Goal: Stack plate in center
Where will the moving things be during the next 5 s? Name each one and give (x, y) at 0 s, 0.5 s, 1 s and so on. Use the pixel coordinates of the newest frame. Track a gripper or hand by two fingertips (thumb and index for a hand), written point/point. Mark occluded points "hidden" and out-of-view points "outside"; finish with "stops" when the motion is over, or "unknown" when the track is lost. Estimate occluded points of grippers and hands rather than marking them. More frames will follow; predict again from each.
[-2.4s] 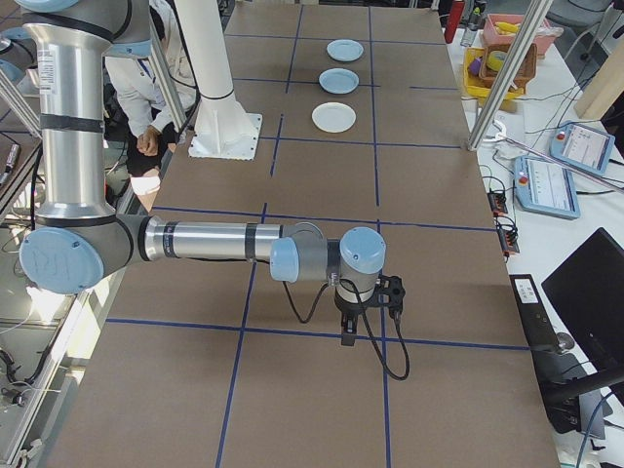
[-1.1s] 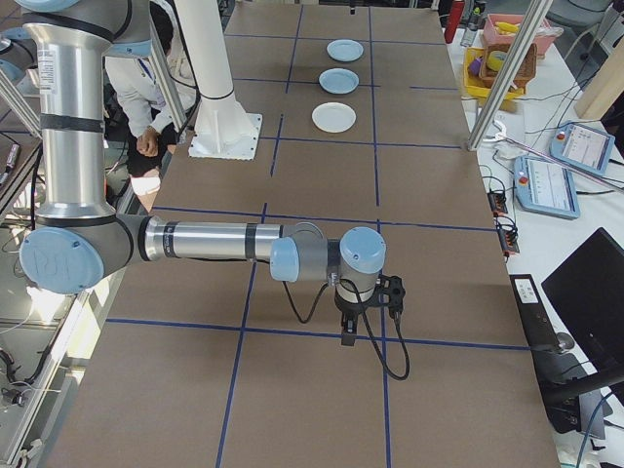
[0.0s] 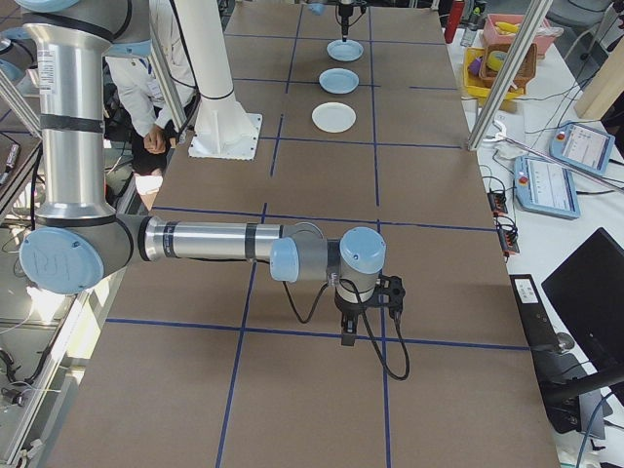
light blue plate: (345, 50) (345, 50) (345, 48) (345, 46) (345, 46) (345, 57) (344, 68) (342, 76) (339, 80) stops
left gripper (far arm): (344, 42)/(344, 38) (342, 44)/(342, 41) (343, 41)/(343, 39) (343, 38)/(343, 36) (343, 38)/(343, 36) (341, 47)/(341, 46) (339, 57)/(339, 55) (341, 63)/(338, 60) (344, 67)/(337, 63) (340, 82)/(335, 78) (336, 97)/(333, 92)
human hand on the left: (159, 145)/(157, 152) (152, 148)/(150, 155) (146, 157)/(143, 163) (140, 166)/(135, 172) (136, 173)/(130, 179) stops
human hand on the right: (149, 142)/(150, 149) (142, 144)/(142, 151) (139, 144)/(139, 151) (136, 144)/(137, 152) stops

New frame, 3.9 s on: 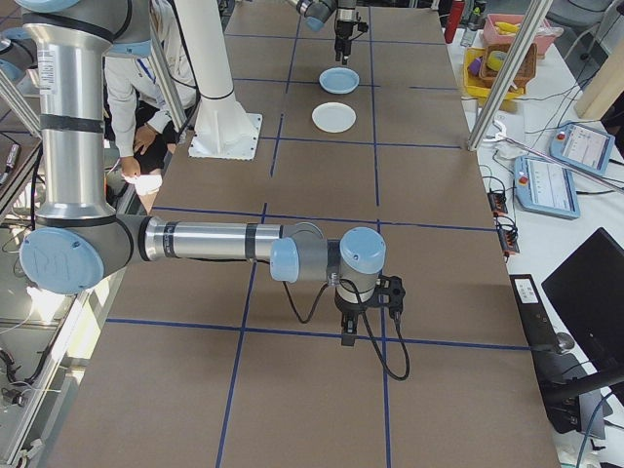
white plate: (333, 117) (333, 117) (333, 117) (334, 117) (335, 118) (335, 115) (335, 103) (341, 80) (336, 73) stops
left gripper (far arm): (344, 64)/(337, 60) (340, 79)/(336, 75) (336, 95)/(334, 90) (333, 106)/(332, 101) (330, 107)/(329, 104) (328, 105)/(327, 103) (330, 93)/(329, 91) (337, 70)/(336, 68) (333, 63)/(333, 61) stops

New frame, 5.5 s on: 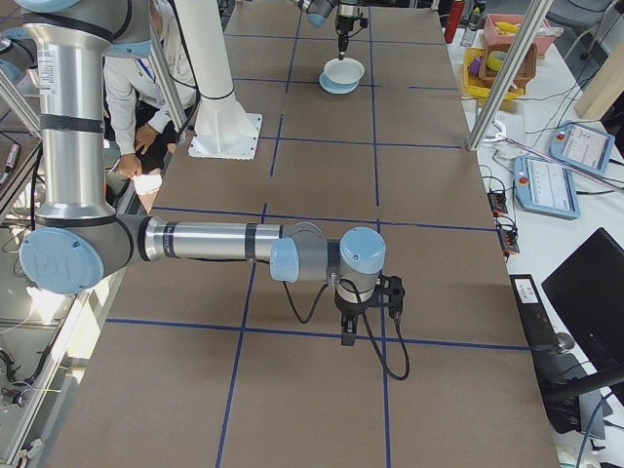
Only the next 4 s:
left gripper (far arm): (341, 60)/(340, 58) (345, 55)/(342, 52) (348, 50)/(343, 47) outside outside outside outside outside outside

